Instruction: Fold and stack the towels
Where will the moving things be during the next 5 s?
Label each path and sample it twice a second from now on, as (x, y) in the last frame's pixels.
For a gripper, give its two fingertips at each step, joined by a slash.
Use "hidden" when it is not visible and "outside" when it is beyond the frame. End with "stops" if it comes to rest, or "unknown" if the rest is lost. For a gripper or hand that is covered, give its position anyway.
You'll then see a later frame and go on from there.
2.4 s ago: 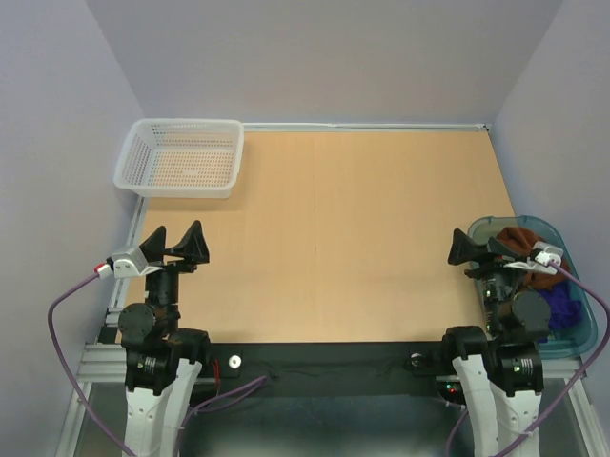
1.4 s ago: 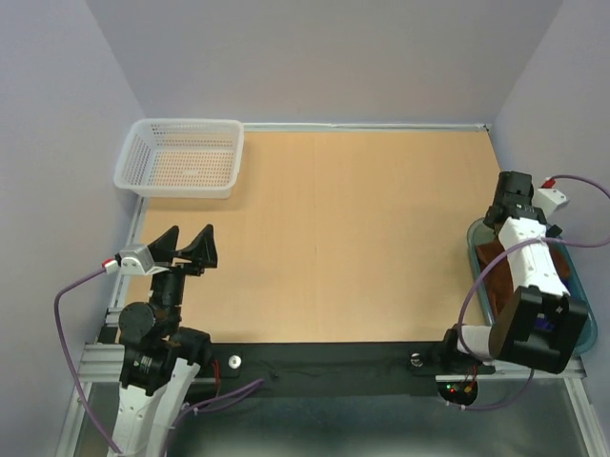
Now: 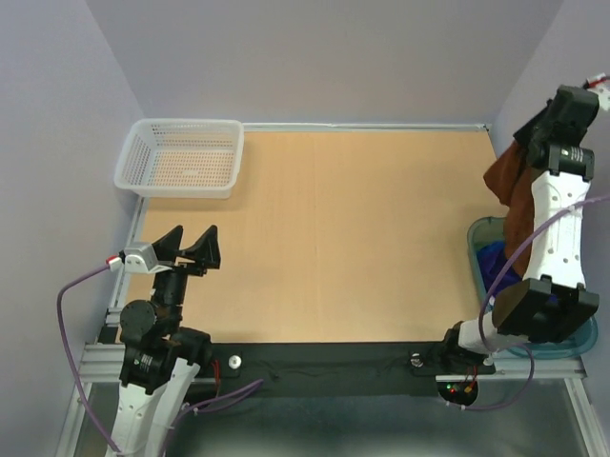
brown towel: (521, 199) (403, 225) (280, 271) (274, 277) (273, 279) (283, 279) (296, 278) stops
robot's left gripper: (182, 224)/(214, 223) (197, 223)/(228, 220) (228, 223)/(256, 221) (219, 236)/(248, 225) (217, 250)/(244, 238) (218, 249)/(246, 237) (227, 244)/(255, 239) (231, 224)/(260, 224) (231, 226)/(260, 226) (231, 222)/(259, 222) (234, 221)/(259, 221)
robot's right gripper: (525, 130)/(525, 130) (372, 138)/(372, 138) (322, 275)/(340, 266) (312, 225)/(323, 218) (282, 238)/(294, 226) (312, 249)/(327, 238) (346, 240)/(362, 234) (345, 227)/(355, 224) (344, 230)/(353, 227) (345, 230)/(354, 227) (348, 228)/(349, 228)

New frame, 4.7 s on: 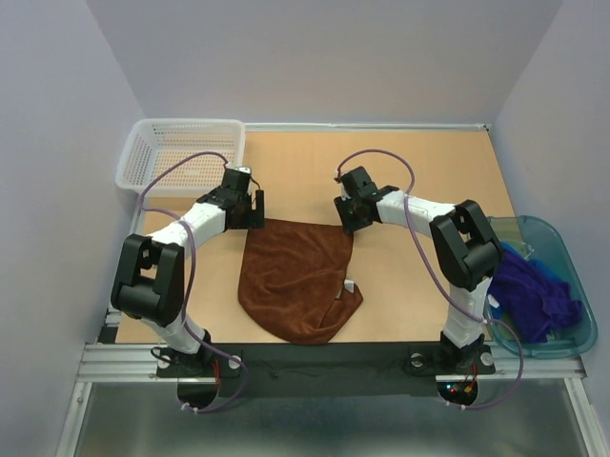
brown towel: (297, 279) (297, 279) (297, 279) (297, 278) (299, 263) (315, 189) (337, 141) (346, 174) (340, 221) (342, 193) (344, 155)
robot's left gripper: (231, 224)/(258, 224) (240, 219)/(262, 220) (246, 220)/(260, 220) (248, 219)/(255, 219) (252, 218)/(252, 218) (261, 100)/(261, 100) (255, 64)/(255, 64) (241, 84)/(241, 84) (276, 113)/(276, 113) (288, 109)/(288, 109) (266, 91)/(266, 91)
robot's right gripper: (346, 229)/(354, 226) (348, 228)/(348, 228) (348, 228)/(348, 228) (349, 229)/(349, 229) (352, 228)/(352, 228) (391, 110)/(391, 110) (436, 64)/(436, 64) (469, 78)/(469, 78) (408, 112)/(408, 112) (405, 108)/(405, 108) (451, 84)/(451, 84)

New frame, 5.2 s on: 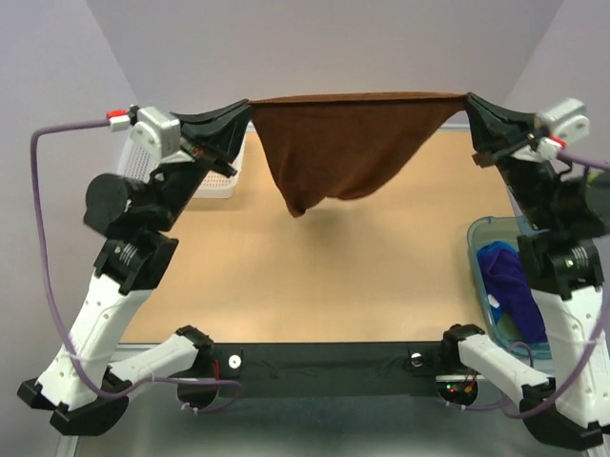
brown towel: (345, 142) (345, 179) (341, 203) (338, 203) (339, 220) (339, 226) (339, 228) (339, 230) (336, 225) (335, 228) (335, 231)
robot's left gripper: (249, 98)/(249, 98) (252, 89)/(252, 89) (277, 120)/(277, 120) (280, 122)/(280, 122) (283, 172)/(283, 172) (285, 207)/(285, 207) (288, 223)/(288, 223) (290, 254)/(290, 254) (284, 232)/(284, 232) (280, 217)/(280, 217) (282, 251)/(282, 251)
robot's right gripper: (469, 88)/(469, 88) (445, 72)/(445, 72) (396, 106)/(396, 106) (391, 127)/(391, 127) (393, 168)/(393, 168) (398, 200)/(398, 200) (402, 210)/(402, 210) (396, 240)/(396, 240) (391, 240)/(391, 240) (392, 224)/(392, 224) (390, 248)/(390, 248)

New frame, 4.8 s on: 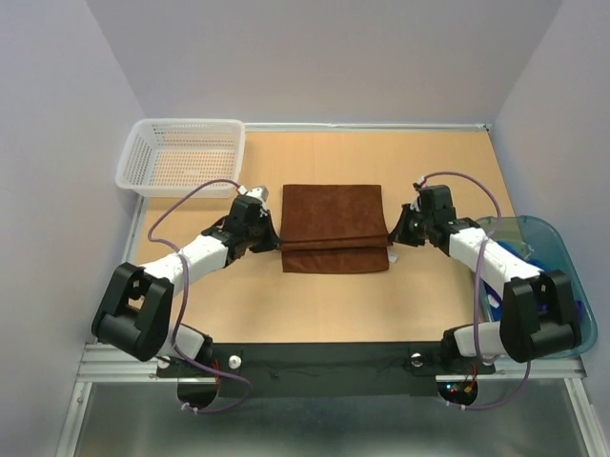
brown towel: (335, 229) (335, 232) (335, 233) (336, 234) (337, 236) (337, 236) (337, 236) (335, 244) (331, 253) stops
robot's left gripper: (279, 242)/(279, 242) (282, 253)/(282, 253) (282, 243)/(282, 243) (283, 247)/(283, 247) (284, 261)/(287, 261) (270, 260)/(293, 256) (286, 257)/(295, 256) (299, 269)/(303, 269) (285, 287)/(291, 286) (278, 267)/(298, 264) (270, 208)/(290, 211)
robot's right gripper: (390, 237)/(390, 237) (389, 253)/(389, 253) (392, 241)/(392, 241) (393, 239)/(393, 239) (389, 257)/(391, 258) (376, 250)/(393, 253) (367, 255)/(378, 257) (370, 270)/(380, 273) (377, 286)/(387, 291) (375, 257)/(386, 261) (374, 213)/(388, 213)

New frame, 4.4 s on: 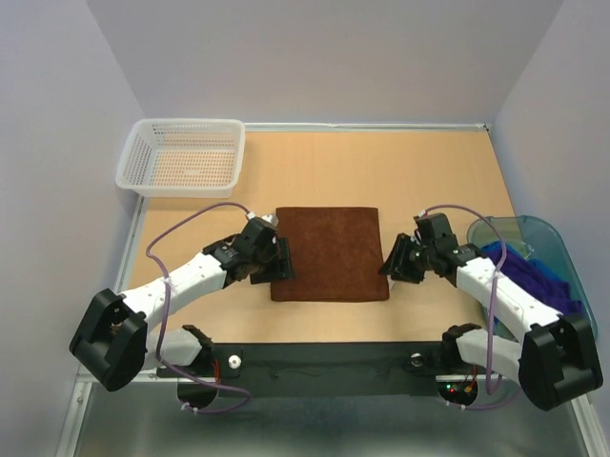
brown towel: (329, 254) (329, 254) (329, 254) (329, 254) (329, 254) (329, 254) (329, 254) (329, 253) (329, 248) (331, 238) (330, 237)
robot's left gripper: (275, 278)/(295, 276) (270, 216)/(292, 218) (269, 201)/(286, 208) (277, 201)/(291, 209) (280, 206)/(291, 213) (280, 208)/(289, 213) (280, 208)/(285, 210) (282, 210)/(282, 210) (282, 201)/(282, 201) (280, 190)/(280, 190) (279, 197)/(279, 197)
robot's right gripper: (377, 272)/(388, 277) (373, 218)/(387, 218) (369, 208)/(381, 206) (366, 211)/(375, 209) (367, 211)/(374, 209) (368, 211)/(374, 209) (370, 211)/(374, 209) (373, 209)/(373, 209) (376, 201)/(376, 201) (380, 192)/(380, 192) (383, 198)/(383, 198)

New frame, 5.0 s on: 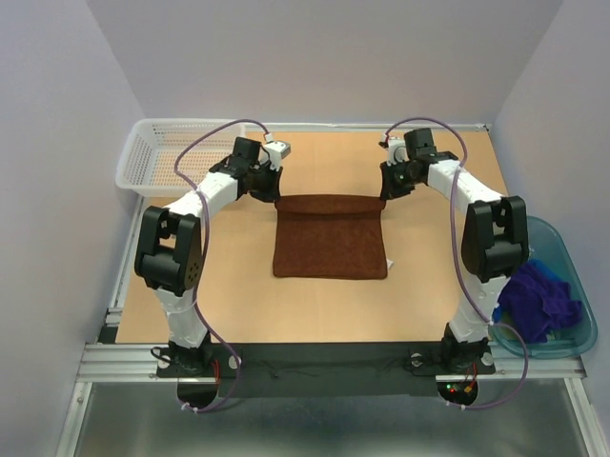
brown towel: (330, 237) (330, 244) (331, 250) (330, 252) (330, 253) (330, 254) stops
robot's left gripper: (279, 198)/(279, 198) (278, 225)/(278, 225) (277, 240)/(277, 240) (275, 246)/(275, 246) (275, 252)/(275, 252) (274, 262)/(278, 261) (278, 250)/(295, 249) (301, 266)/(301, 266) (296, 277)/(296, 277) (293, 270)/(300, 268) (244, 233)/(267, 224)
robot's right gripper: (383, 198)/(383, 198) (384, 225)/(384, 225) (385, 234)/(385, 234) (386, 251)/(386, 251) (385, 257)/(385, 257) (382, 262)/(385, 263) (368, 249)/(375, 250) (365, 272)/(372, 273) (376, 272)/(381, 274) (393, 257)/(401, 259) (349, 260)/(358, 260)

